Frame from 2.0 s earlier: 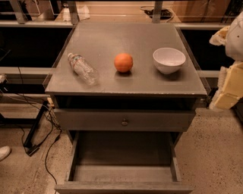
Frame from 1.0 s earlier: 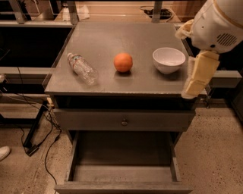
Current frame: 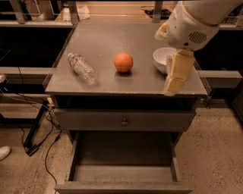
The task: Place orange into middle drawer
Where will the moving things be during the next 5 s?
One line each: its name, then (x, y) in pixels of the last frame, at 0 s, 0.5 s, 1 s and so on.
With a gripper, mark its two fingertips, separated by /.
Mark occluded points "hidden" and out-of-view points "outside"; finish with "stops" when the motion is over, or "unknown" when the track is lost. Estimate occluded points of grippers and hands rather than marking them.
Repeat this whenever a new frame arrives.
robot gripper with yellow fingers: (169, 94)/(157, 37) (157, 81)/(148, 34) (152, 77)/(145, 32) (143, 68)/(139, 26) (140, 62)/(137, 23) (136, 61)/(134, 23) (125, 58)/(125, 23) (123, 59)/(124, 25) (121, 63)/(121, 30) (121, 66)/(122, 34) (121, 70)/(122, 38)

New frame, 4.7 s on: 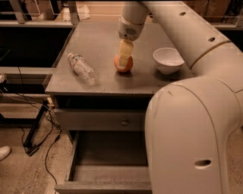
orange: (123, 63) (123, 63) (123, 63) (123, 63) (124, 62) (124, 62) (126, 59) (130, 55) (137, 50) (141, 52) (146, 60)
robot gripper with yellow fingers: (121, 67)/(122, 35) (122, 71)/(123, 40) (122, 75)/(123, 44) (122, 74)/(123, 47) (121, 73)/(123, 50) (121, 71)/(123, 53) (122, 68)/(125, 52) (126, 64)/(128, 47) (133, 60)/(134, 41) (136, 63)/(138, 42) (141, 72)/(142, 51)

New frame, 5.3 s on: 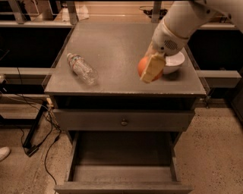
orange: (150, 69) (156, 96) (157, 111) (154, 123) (147, 145) (145, 148) (137, 158) (136, 158) (134, 159) (132, 162) (130, 164)
robot gripper with yellow fingers: (145, 81)/(146, 59) (150, 109)/(151, 86) (150, 124)/(152, 100) (147, 136)/(148, 113) (139, 156)/(141, 136) (136, 159)/(139, 140) (128, 166)/(133, 150) (126, 166)/(132, 151) (124, 165)/(131, 152) (121, 167)/(130, 156) (120, 166)/(130, 159)

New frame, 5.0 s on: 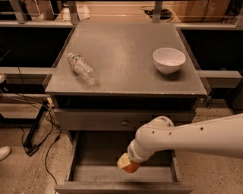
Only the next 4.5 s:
orange: (130, 164) (129, 164) (128, 164) (130, 166) (133, 167) (135, 169) (135, 168) (134, 168) stops
robot gripper with yellow fingers: (120, 166)/(130, 159) (119, 166)/(129, 159) (118, 165)/(128, 160) (121, 166)/(131, 162) (123, 168)/(133, 164) (125, 169)/(135, 165) (126, 169)/(136, 165) (125, 168)/(134, 164) stops

